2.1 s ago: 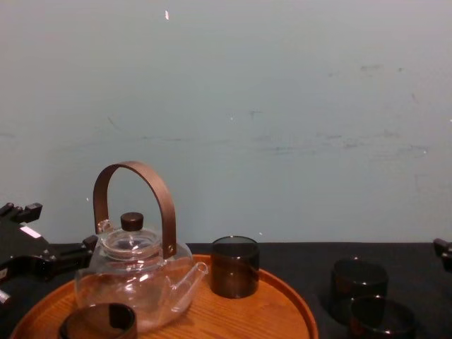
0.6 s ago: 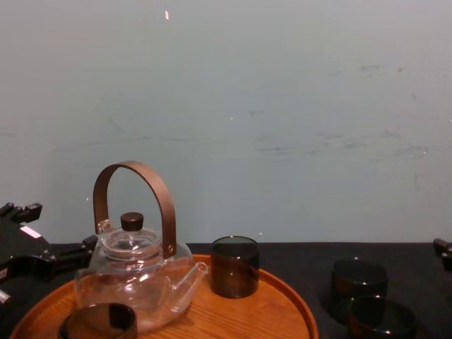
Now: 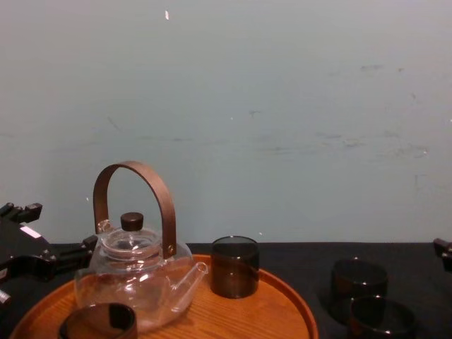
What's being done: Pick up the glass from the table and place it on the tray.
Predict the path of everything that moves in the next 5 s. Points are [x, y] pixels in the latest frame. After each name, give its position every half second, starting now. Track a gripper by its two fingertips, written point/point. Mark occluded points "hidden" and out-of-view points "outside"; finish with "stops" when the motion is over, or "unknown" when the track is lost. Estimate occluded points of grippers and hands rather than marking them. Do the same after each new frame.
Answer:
right black gripper: [438, 246]/[451, 226] [439, 241]/[451, 222] [425, 261]/[451, 238] [405, 296]/[451, 263] [393, 320]/[445, 282] [389, 327]/[438, 294] [384, 335]/[430, 307] [374, 338]/[419, 315] [359, 338]/[406, 315] [355, 338]/[401, 315] [353, 338]/[399, 315]

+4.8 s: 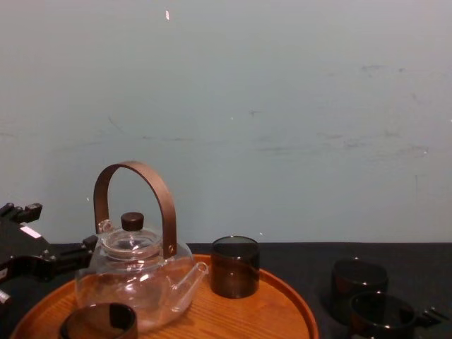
smoky glass cup: [382, 324] [379, 325] [379, 325] [377, 319] [365, 313] [318, 312] [271, 310] [231, 310] [219, 317] [207, 325] [206, 333]
right black gripper: [355, 338]/[401, 315] [350, 338]/[396, 315] [350, 338]/[395, 315] [348, 331]/[394, 306] [338, 324]/[383, 298] [290, 324]/[337, 295] [243, 325]/[291, 292] [203, 326]/[251, 292] [193, 333]/[239, 301] [184, 338]/[227, 310] [182, 338]/[225, 319]

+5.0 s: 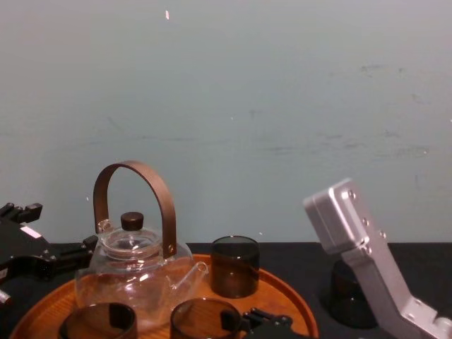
right black gripper: [182, 338]/[225, 319] [178, 338]/[228, 318] [187, 336]/[240, 299] [223, 321]/[276, 279] [290, 328]/[330, 284] [340, 325]/[384, 289] [385, 318]/[436, 294] [380, 306]/[430, 284] [364, 295]/[413, 277] [347, 286]/[395, 268] [337, 283]/[384, 266]

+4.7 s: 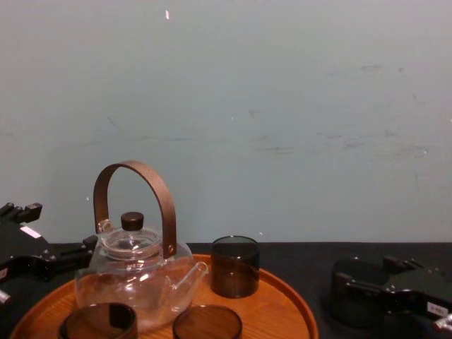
smoky glass cup: [359, 292] [357, 292] [356, 292] [356, 292] [355, 292] [353, 288] [342, 272] [331, 256] [315, 254] [296, 262] [284, 272]
right black gripper: [340, 282]/[388, 264] [335, 284]/[381, 268] [332, 286]/[376, 270] [333, 285]/[376, 270] [333, 284]/[375, 270] [331, 281]/[373, 266] [320, 268]/[362, 248] [308, 254]/[350, 230] [292, 253]/[335, 227] [272, 259]/[315, 234] [261, 270]/[303, 246]

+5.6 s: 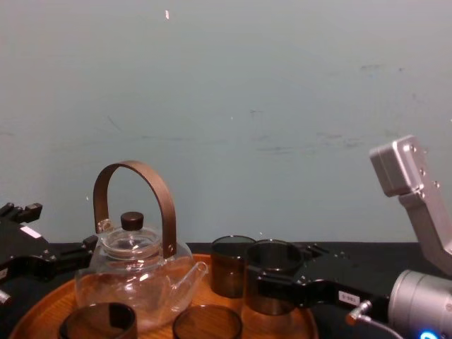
smoky glass cup: [273, 278] [268, 284] [266, 290] [264, 296] [263, 300] stops
right black gripper: [251, 275]/[292, 251] [245, 281]/[286, 257] [243, 287]/[283, 263] [242, 294]/[282, 269] [241, 296]/[283, 271] [242, 290]/[286, 263] [247, 272]/[292, 246] [281, 252]/[326, 228] [332, 234]/[379, 212] [378, 232]/[427, 213] [390, 235]/[439, 217]

